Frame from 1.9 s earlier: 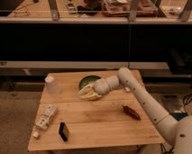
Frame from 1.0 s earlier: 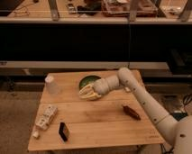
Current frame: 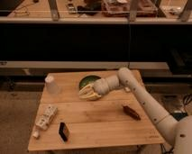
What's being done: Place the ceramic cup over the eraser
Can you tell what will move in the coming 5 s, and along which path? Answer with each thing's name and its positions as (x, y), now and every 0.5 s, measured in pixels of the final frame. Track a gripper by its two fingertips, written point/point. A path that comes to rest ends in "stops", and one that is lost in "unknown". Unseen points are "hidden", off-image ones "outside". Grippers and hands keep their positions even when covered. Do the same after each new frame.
robot's right gripper: (81, 100)/(78, 92) (81, 100)/(78, 92) (80, 92)/(78, 84) (77, 77)/(76, 72) (77, 71)/(78, 63) (75, 83)/(80, 68) (66, 91)/(70, 76) (65, 92)/(69, 76) (59, 89)/(63, 73) (54, 86)/(57, 71) (51, 85)/(53, 70)

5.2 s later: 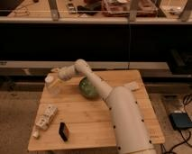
white ceramic cup: (52, 85) (52, 85) (52, 85) (54, 81) (59, 85) (64, 94) (63, 100) (60, 105) (60, 116) (60, 123) (60, 125)
robot's right gripper: (49, 85)/(52, 70) (48, 86)/(49, 72) (46, 85)/(46, 79) (47, 75)/(47, 74) (54, 83)/(53, 81) (57, 90)/(57, 88) (58, 92)/(57, 91) (53, 101)/(53, 99) (52, 113)/(51, 111) (52, 119)/(51, 117) (52, 123)/(51, 121)

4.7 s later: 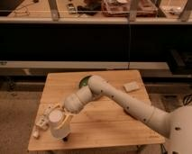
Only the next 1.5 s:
white ceramic cup: (59, 124) (60, 126) (61, 128) (62, 129)
robot's right gripper: (51, 121)/(51, 119) (52, 125)/(51, 124) (57, 134)/(50, 123) (62, 136)/(48, 117)

